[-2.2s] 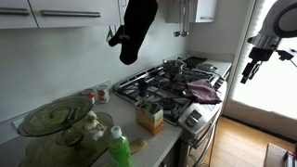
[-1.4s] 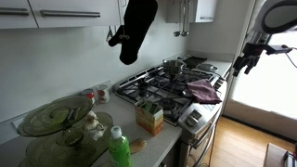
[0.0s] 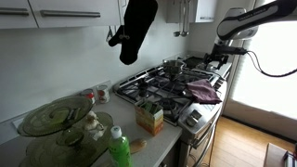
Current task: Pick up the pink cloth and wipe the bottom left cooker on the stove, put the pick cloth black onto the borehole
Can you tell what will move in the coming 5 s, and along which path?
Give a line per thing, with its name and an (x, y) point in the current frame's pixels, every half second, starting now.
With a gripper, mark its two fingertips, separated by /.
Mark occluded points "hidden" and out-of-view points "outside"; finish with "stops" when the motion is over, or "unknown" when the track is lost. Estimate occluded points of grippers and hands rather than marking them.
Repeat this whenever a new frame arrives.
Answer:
pink cloth: (203, 92) (203, 92) (203, 92) (203, 92) (202, 93) (198, 92) (194, 90) (181, 88) (177, 90) (174, 92) (170, 93)
gripper: (217, 69)/(205, 69) (215, 80)/(202, 79) (211, 87)/(199, 84) (207, 89)/(195, 85) (204, 92)/(196, 89) (199, 91)/(196, 91) (194, 85)/(192, 85) (182, 82)/(180, 82) (177, 85)/(175, 85) (171, 91)/(170, 91) (169, 95)/(167, 95)

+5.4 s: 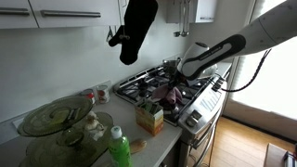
gripper: (171, 89)/(169, 90) (173, 92)/(171, 92) (165, 95)/(163, 95) (161, 90)/(160, 90) (170, 89)/(169, 90) (170, 95)/(168, 96) (163, 92)/(162, 93) (169, 89)/(168, 90) (177, 92)/(176, 93) (174, 97)/(173, 98) (164, 93)/(163, 93)

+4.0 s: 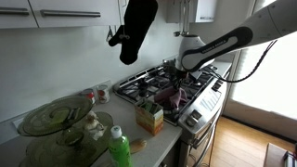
gripper: (177, 92)/(176, 93) (174, 97)/(173, 98) (164, 93)/(163, 93) (169, 88)/(168, 89) (178, 93)/(177, 94) (175, 99)/(174, 100) (163, 93)/(162, 94) (168, 87)/(167, 88) (177, 91)/(176, 92) (176, 98)/(175, 98) (164, 96)/(163, 97)

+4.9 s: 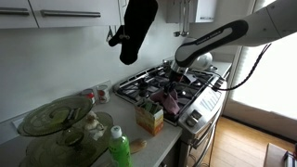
pink cloth: (166, 100) (168, 100) (170, 100) (172, 100) (168, 98) (165, 95) (168, 94) (172, 99) (170, 102) (168, 99) (167, 96)
gripper: (166, 97)/(165, 98) (163, 91)/(162, 91) (175, 91)/(174, 92) (179, 97)/(179, 98) (170, 98)/(170, 99) (165, 91)/(164, 92) (174, 90)/(173, 91) (180, 95)/(180, 96) (171, 98)/(170, 99) (164, 95)/(163, 95) (172, 92)/(171, 94)

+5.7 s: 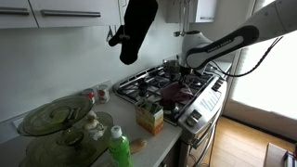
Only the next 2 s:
pink cloth: (176, 93) (185, 78) (190, 77) (189, 83) (189, 83)
gripper: (182, 87)/(182, 88) (187, 70)/(186, 71) (194, 65)/(192, 67) (190, 65)/(184, 71) (182, 76)/(171, 79)

